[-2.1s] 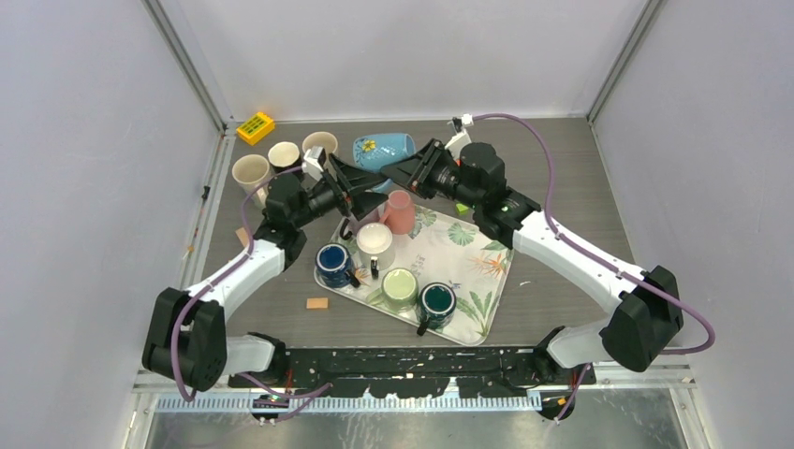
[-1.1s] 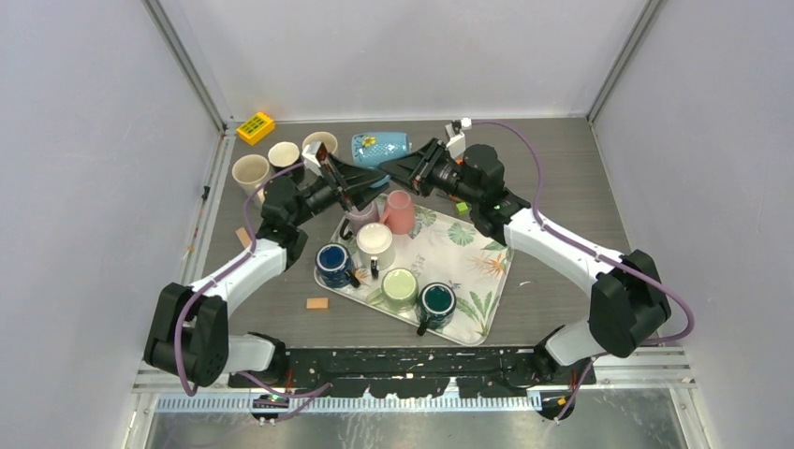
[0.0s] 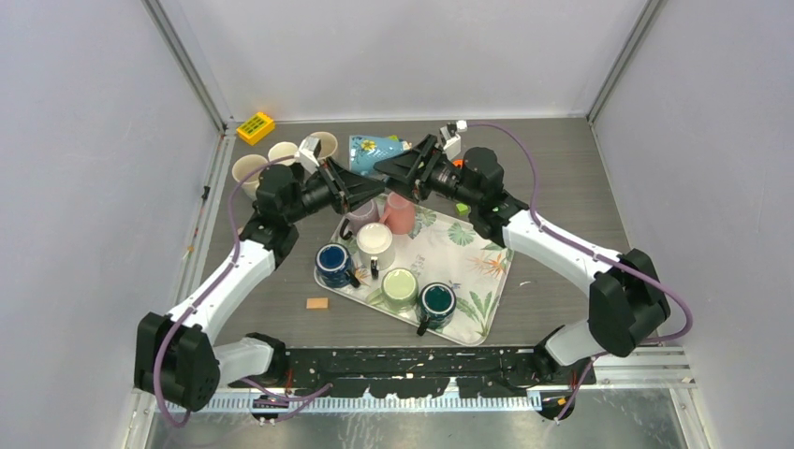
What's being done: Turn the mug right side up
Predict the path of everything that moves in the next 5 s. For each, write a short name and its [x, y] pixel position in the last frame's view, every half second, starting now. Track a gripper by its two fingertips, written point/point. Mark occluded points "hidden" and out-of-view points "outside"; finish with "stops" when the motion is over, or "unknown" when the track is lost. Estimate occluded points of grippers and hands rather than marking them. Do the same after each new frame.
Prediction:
light blue flowered mug: [376, 155] [337, 170] [306, 183] [299, 193] [301, 196] [301, 196] [301, 196] [301, 196] [301, 196] hidden hidden
robot's left gripper: [384, 186]/[384, 183] [352, 194]/[355, 192] [309, 215]/[314, 213] [301, 223]/[306, 221] [304, 228]/[309, 226] [303, 222]/[308, 221] [305, 219]/[310, 218] [305, 217]/[314, 213] [300, 209]/[325, 201] [345, 218]/[375, 216] [378, 205]/[408, 206]
robot's right gripper: [376, 165]/[382, 180] [390, 172]/[409, 188] [414, 185]/[443, 195] [433, 186]/[465, 194] [443, 192]/[477, 198] [449, 196]/[484, 202] [449, 196]/[483, 202] [447, 200]/[481, 206] [440, 208]/[474, 215] [437, 208]/[471, 217] [455, 196]/[489, 207]

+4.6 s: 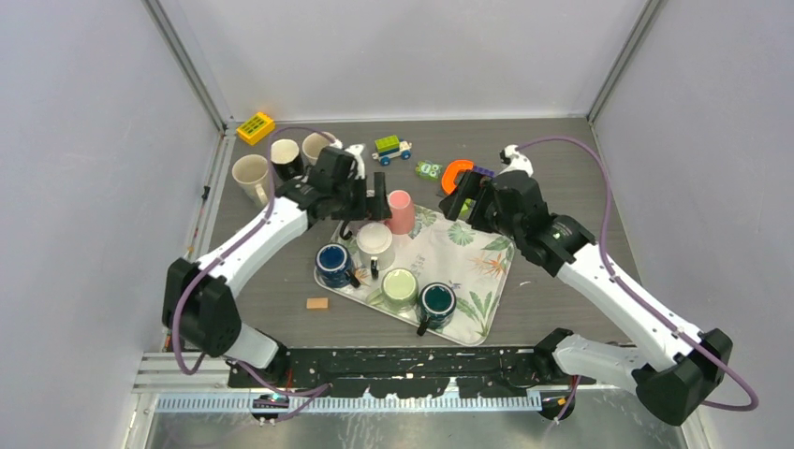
salmon pink mug: [398, 212] [404, 216] [409, 220] [418, 222] [418, 222] [418, 222] [418, 222] [418, 222] [419, 222] [420, 222] [419, 210]
robot's left gripper: [360, 215]/[390, 214] [381, 206]/[411, 208] [401, 218]/[431, 222] [420, 231]/[450, 237] [396, 213]/[431, 218] [354, 201]/[392, 206] [337, 211]/[375, 217] [336, 220]/[373, 224] [334, 222]/[372, 224] [335, 225]/[372, 224] [348, 227]/[380, 221]
robot's right gripper: [442, 203]/[476, 213] [459, 197]/[493, 208] [462, 199]/[496, 210] [461, 200]/[495, 211] [457, 202]/[492, 213] [451, 203]/[486, 214] [414, 220]/[450, 224] [411, 231]/[443, 232] [413, 231]/[435, 230] [423, 234]/[428, 233] [424, 224]/[430, 224]

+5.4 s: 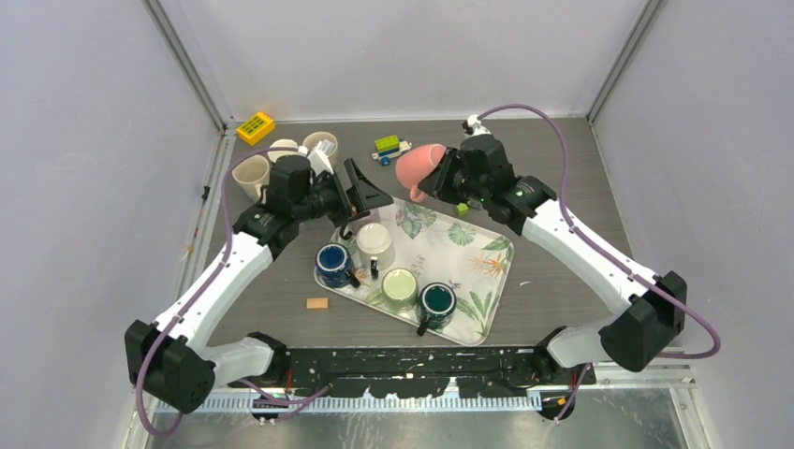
salmon pink mug: [419, 167] [403, 160] [400, 153] [397, 147] [395, 144] [384, 159] [334, 183] hidden hidden hidden hidden
robot's left gripper: [370, 211]/[391, 199] [391, 197]/[398, 179] [392, 188]/[395, 172] [392, 179]/[393, 169] [392, 173]/[392, 170] [389, 186]/[390, 184] [332, 207]/[336, 205] [278, 241]/[282, 239] [284, 245]/[289, 243] [289, 246]/[292, 243] [291, 244]/[296, 241]
robot's right gripper: [420, 186]/[425, 188] [402, 181]/[405, 183] [399, 171]/[401, 174] [393, 165]/[394, 168] [392, 165]/[393, 168] [393, 169]/[407, 186] [417, 177]/[442, 187] [423, 188]/[452, 195] [425, 193]/[455, 199] [426, 199]/[457, 203] [426, 200]/[457, 204]

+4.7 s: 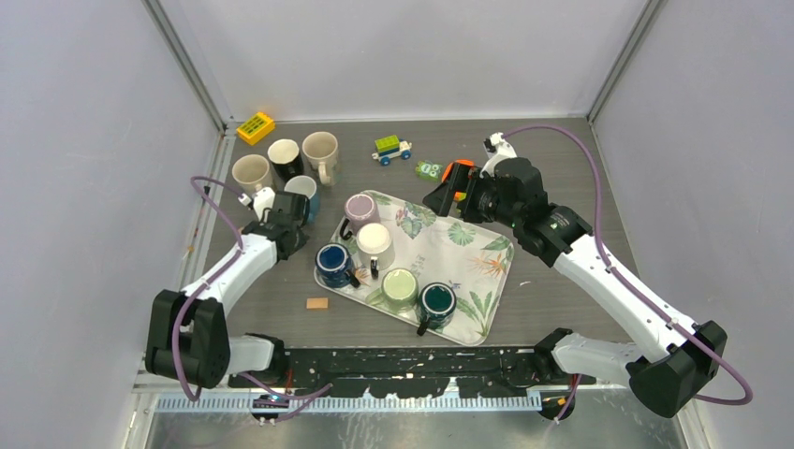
dark green mug: [435, 304] [435, 304] [435, 304] [435, 304] [435, 304] [435, 304] [439, 303] [450, 299] [460, 295] stops
robot's left gripper: [290, 244]/[293, 242] [292, 246]/[303, 238] [285, 248]/[308, 232] [287, 245]/[318, 226] [310, 238]/[343, 226] [321, 236]/[355, 228] stops
robot's right gripper: [426, 200]/[457, 204] [425, 201]/[457, 204] [425, 201]/[456, 205] [424, 206]/[455, 211] [420, 252]/[456, 253] [429, 298]/[468, 298] [421, 310]/[461, 310] [432, 302]/[471, 306] [449, 285]/[487, 289] [446, 277]/[483, 279] [445, 278]/[483, 283]

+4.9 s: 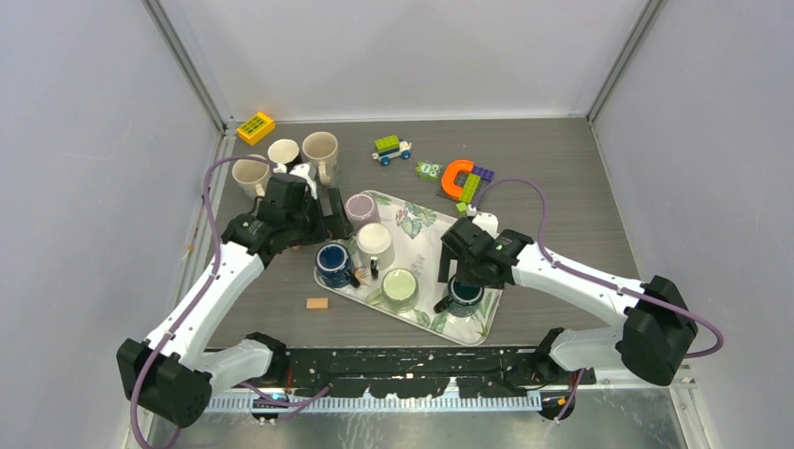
dark green mug: [464, 295] [464, 295] [464, 295] [464, 295] [462, 293] [463, 284] [464, 280] [464, 279] stops
robot's left gripper: [317, 235]/[352, 228] [317, 233]/[352, 227] [316, 232]/[351, 227] [317, 233]/[352, 228] [319, 234]/[354, 229] [321, 235]/[356, 230] [323, 236]/[357, 231] [325, 236]/[359, 231] [327, 236]/[360, 231] [343, 235]/[372, 227] [355, 229]/[377, 215]
robot's right gripper: [445, 278]/[483, 282] [448, 271]/[487, 277] [446, 287]/[486, 294] [437, 303]/[477, 310] [435, 297]/[473, 303] [447, 275]/[484, 284] [450, 267]/[488, 274] [443, 281]/[481, 290] [443, 281]/[476, 292] [458, 284]/[476, 289] [464, 290]/[475, 293]

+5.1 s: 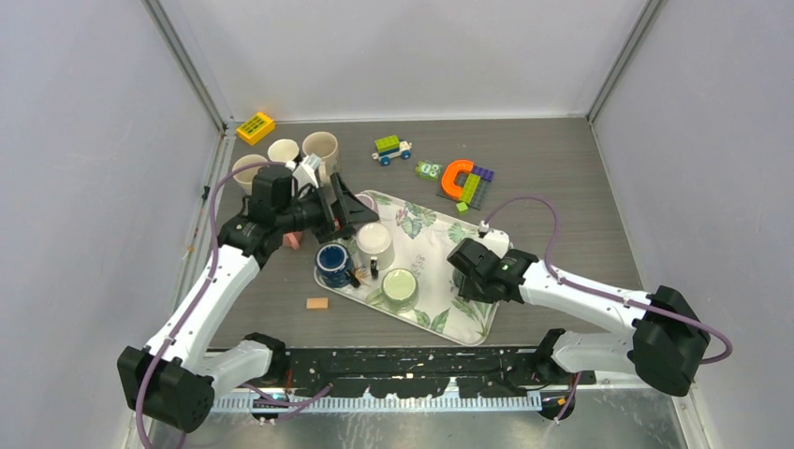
dark green mug: [470, 278] [470, 278] [471, 277] [471, 274] [465, 261] [462, 242] [433, 219] [406, 202] [392, 197] [383, 183] [383, 174]
robot's left gripper: [356, 230]/[377, 215] [357, 229]/[377, 214] [356, 228]/[376, 213] [355, 229]/[376, 214] [357, 226]/[372, 205] [359, 221]/[373, 198] [362, 216]/[374, 191] [363, 213]/[374, 188] [364, 212]/[374, 186] [363, 211]/[374, 186] [359, 213]/[363, 187]
robot's right gripper: [464, 291]/[475, 293] [468, 292]/[474, 293] [466, 288]/[480, 290] [470, 287]/[476, 288] [463, 272]/[468, 273] [463, 257]/[469, 258] [435, 236]/[439, 238] [402, 218]/[405, 221] [390, 213]/[393, 217] [380, 202]/[382, 205] [379, 194]/[381, 198]

